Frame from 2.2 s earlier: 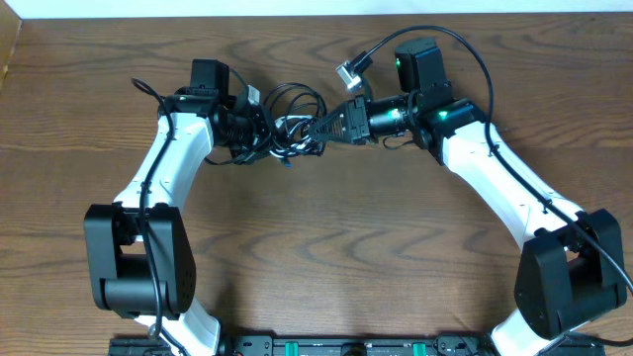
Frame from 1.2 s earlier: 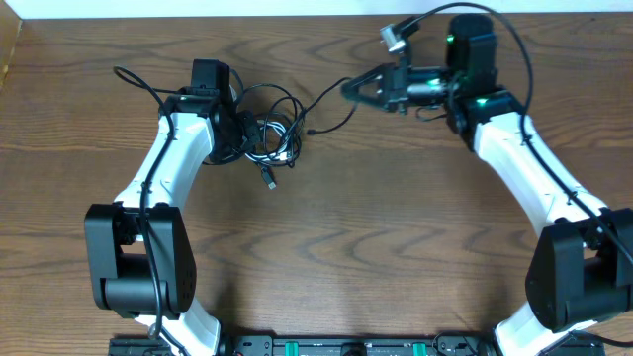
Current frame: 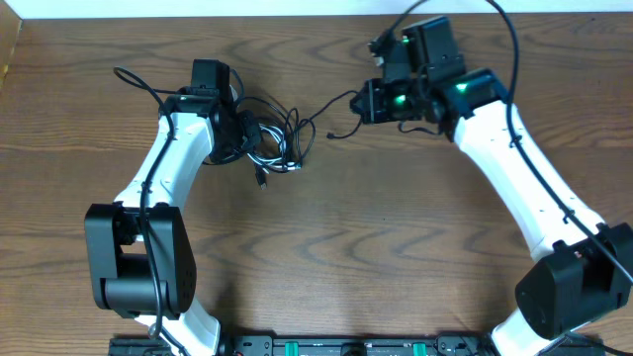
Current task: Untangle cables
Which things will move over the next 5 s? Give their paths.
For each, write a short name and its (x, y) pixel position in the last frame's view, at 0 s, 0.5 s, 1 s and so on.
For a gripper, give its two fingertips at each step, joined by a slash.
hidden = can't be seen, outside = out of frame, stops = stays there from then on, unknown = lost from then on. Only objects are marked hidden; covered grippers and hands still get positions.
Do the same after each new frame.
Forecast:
black cable: (288, 133) (283, 137) (281, 143) (279, 151) (273, 158) (262, 164) (258, 167) (259, 158) (263, 142) stops
white cable: (271, 148) (272, 151) (274, 152) (267, 154) (255, 155) (246, 157) (239, 162) (235, 158) (233, 146) stops
robot's left gripper: (252, 144)/(253, 144) (255, 144)/(257, 144) (257, 144)/(259, 144) (265, 142)/(266, 141) (244, 148)/(244, 146) (231, 154)/(232, 153) (223, 170)/(224, 168) (230, 150)/(230, 148) stops
robot's right gripper: (351, 105)/(351, 105) (337, 117)/(337, 117) (323, 119)/(323, 119) (305, 137)/(305, 137) (287, 147)/(321, 124) (276, 166)/(299, 144) (249, 198)/(262, 180) (238, 188)/(251, 168) (236, 183)/(253, 165) (234, 177)/(258, 162) (237, 177)/(237, 177)

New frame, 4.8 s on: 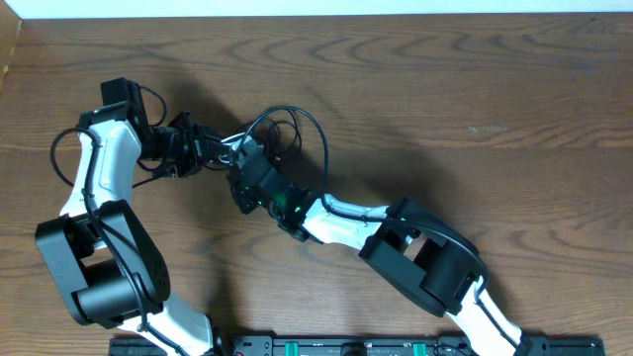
black cable: (263, 140) (262, 143) (242, 166) (273, 164) (302, 165) (330, 174) (359, 177) (388, 169) (398, 163) (405, 165) (401, 174)
white cable: (231, 146) (231, 150) (224, 163) (225, 169) (225, 174) (224, 180) (236, 173) (266, 148) (291, 135) (305, 144) (305, 172)
robot's left gripper: (231, 145)/(230, 144) (230, 148)/(230, 146) (225, 155)/(224, 153) (221, 161)/(221, 159) (213, 167)/(212, 166) (210, 169)/(210, 167) (229, 174)/(230, 172) (264, 135)/(265, 134) (294, 141)/(296, 141) (300, 144)/(302, 145) (299, 180)/(299, 182)
robot's right gripper: (231, 177)/(239, 171) (251, 187)/(251, 187) (251, 182)/(251, 182) (300, 128)/(300, 128) (389, 104)/(389, 104) (449, 108)/(449, 108) (494, 127)/(494, 127) (539, 151)/(539, 151) (538, 175)/(538, 175) (523, 157)/(559, 168) (449, 99)/(473, 118)

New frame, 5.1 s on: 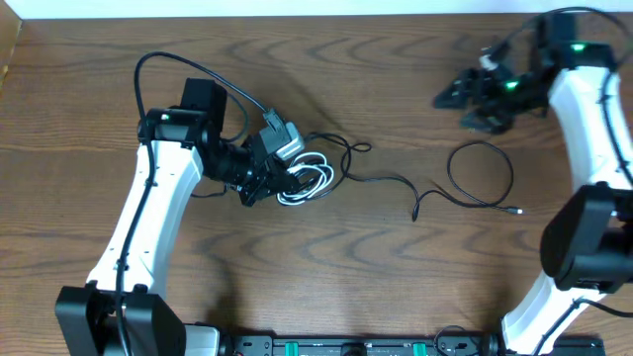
black cable: (401, 176) (395, 178) (390, 180) (386, 182) (384, 181) (377, 177) (357, 164) (354, 156) (356, 154) stops
white cable: (306, 178) (306, 180) (307, 183) (308, 185) (308, 185) (308, 186) (315, 188) (338, 182) (338, 182) (341, 182) (347, 182)
robot's left gripper: (299, 183)/(299, 185) (299, 187)/(299, 188) (301, 189)/(301, 191) (300, 188)/(301, 190) (300, 188)/(301, 190) (300, 188)/(301, 190) (296, 172)/(302, 204) (288, 130)/(309, 160) (281, 147)/(310, 140) (296, 163)/(319, 161) (292, 160)/(315, 160)
robot's right gripper: (427, 104)/(450, 123) (340, 123)/(360, 145) (306, 125)/(326, 152) (330, 106)/(345, 137) (315, 126)/(329, 153) (290, 133)/(290, 133) (313, 111)/(313, 111) (314, 104)/(314, 104) (341, 108)/(341, 108) (353, 112)/(353, 112) (364, 112)/(364, 112)

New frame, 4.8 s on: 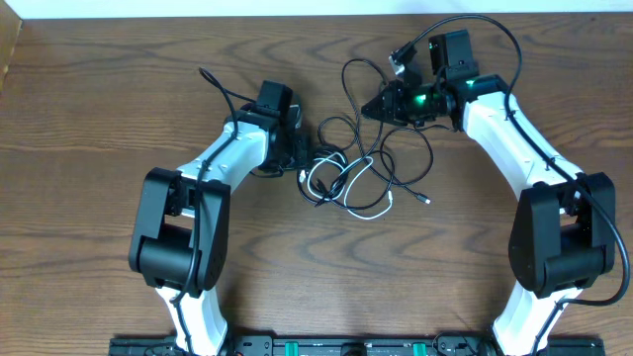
black cable: (360, 153) (361, 150) (355, 136) (339, 136) (327, 145) (328, 147) (333, 148) stops
white cable: (345, 183) (349, 179) (313, 161) (281, 148) (275, 147) stops
robot's left gripper: (289, 162)/(313, 161) (306, 156)/(308, 156) (251, 159)/(253, 159) (212, 163)/(213, 163) (210, 164)/(214, 162) (200, 169)/(219, 156) stops
robot's right gripper: (363, 111)/(363, 111) (366, 114)/(366, 114) (415, 67)/(415, 67) (511, 57)/(511, 57) (480, 81)/(505, 75) (387, 107)/(424, 114) (318, 159)/(349, 166) (280, 183)/(310, 175) (266, 201)/(296, 178) (263, 196)/(291, 172) (265, 195)/(285, 177)

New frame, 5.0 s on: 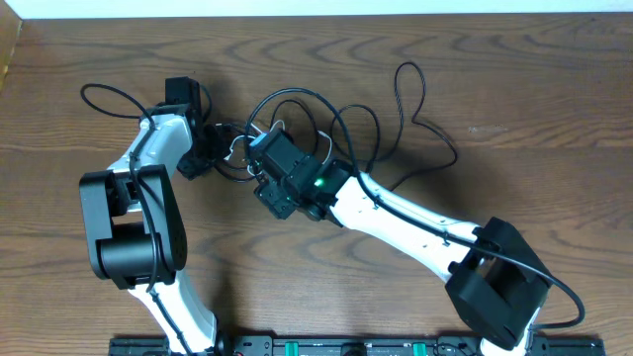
white cable: (275, 147) (275, 147) (275, 147) (275, 147) (275, 147) (274, 151) (272, 157) (269, 160) (270, 160) (265, 162) (264, 162)
robot's right gripper: (265, 195)/(285, 177) (264, 196)/(284, 177) (261, 195)/(282, 175) (266, 200)/(284, 183) (281, 201)/(281, 201) (284, 198)/(284, 198) (279, 183)/(279, 183) (284, 168)/(284, 168) (290, 155)/(290, 155) (300, 152)/(300, 152) (269, 187)/(296, 148)

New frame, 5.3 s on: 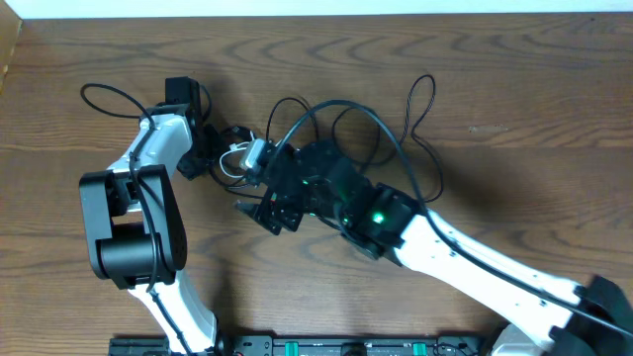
black cable: (333, 150) (333, 150) (329, 150) (328, 151) (329, 153) (330, 153) (330, 153) (326, 151) (323, 148) (324, 139) (328, 133)
white cable: (264, 162) (264, 162) (256, 163) (252, 161) (258, 162) (266, 166) (272, 167) (274, 159) stops
robot's left gripper: (199, 169)/(219, 156) (199, 169)/(219, 156) (199, 169)/(219, 156) (199, 169)/(219, 156) (199, 169)/(219, 156) (196, 174)/(224, 156) (183, 173)/(214, 146) (215, 156)/(235, 130) (218, 164)/(250, 145) (216, 164)/(250, 147) (211, 166)/(246, 148)
robot's right gripper: (238, 205)/(259, 164) (244, 210)/(250, 199) (250, 187)/(250, 187) (273, 179)/(273, 179) (302, 175)/(302, 175) (335, 162)/(335, 162) (350, 152)/(350, 152) (347, 145)/(347, 145) (322, 95)/(322, 95) (357, 54)/(357, 54) (423, 40)/(423, 40)

